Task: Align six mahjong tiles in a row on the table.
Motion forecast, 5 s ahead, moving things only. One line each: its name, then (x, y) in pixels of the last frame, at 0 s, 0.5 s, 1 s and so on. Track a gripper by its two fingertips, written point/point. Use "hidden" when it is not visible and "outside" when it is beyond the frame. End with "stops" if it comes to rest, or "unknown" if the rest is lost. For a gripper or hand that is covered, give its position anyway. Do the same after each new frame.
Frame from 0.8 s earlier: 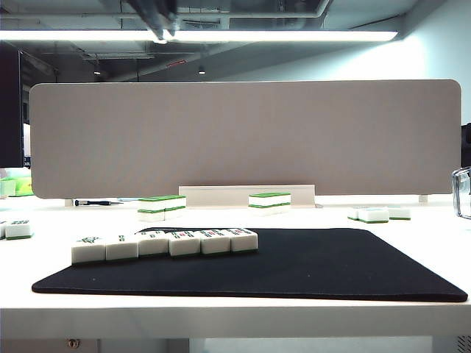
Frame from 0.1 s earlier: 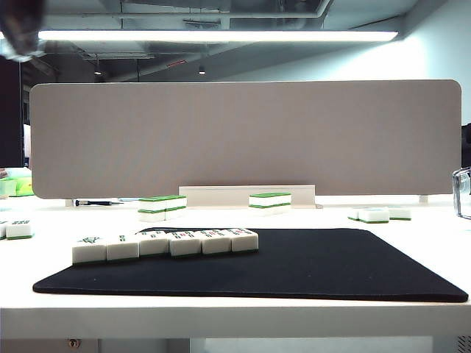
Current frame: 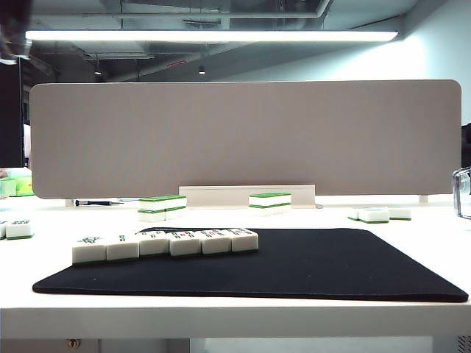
robot's left gripper: (6, 61)/(16, 56) outside/(4, 44) (17, 50)/(27, 46) (38, 43)/(52, 43) outside outside stops

